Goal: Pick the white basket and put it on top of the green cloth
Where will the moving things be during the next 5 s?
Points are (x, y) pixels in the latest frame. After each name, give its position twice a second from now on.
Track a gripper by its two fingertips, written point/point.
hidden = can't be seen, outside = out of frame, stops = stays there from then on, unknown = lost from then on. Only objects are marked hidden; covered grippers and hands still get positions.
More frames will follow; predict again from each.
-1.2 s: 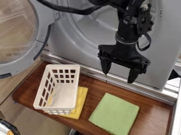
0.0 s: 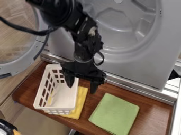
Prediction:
white plastic basket: (59, 89) (58, 88) (58, 88) (57, 87) (60, 81) (88, 87) (112, 97) (121, 106) (122, 108) stops
black robot gripper: (70, 87)/(92, 94) (69, 89)/(87, 94) (69, 91)/(81, 95) (68, 93)/(75, 96) (72, 89)/(77, 91) (99, 101)/(105, 103) (121, 114)/(129, 118) (131, 123)/(138, 126) (126, 115)/(139, 120) (119, 104)/(139, 110) (104, 93)/(128, 101)

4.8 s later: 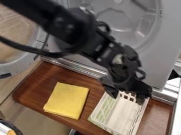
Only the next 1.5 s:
black robot gripper: (115, 98)/(139, 105) (89, 87)/(112, 95) (69, 76)/(92, 83) (62, 61)/(85, 67)

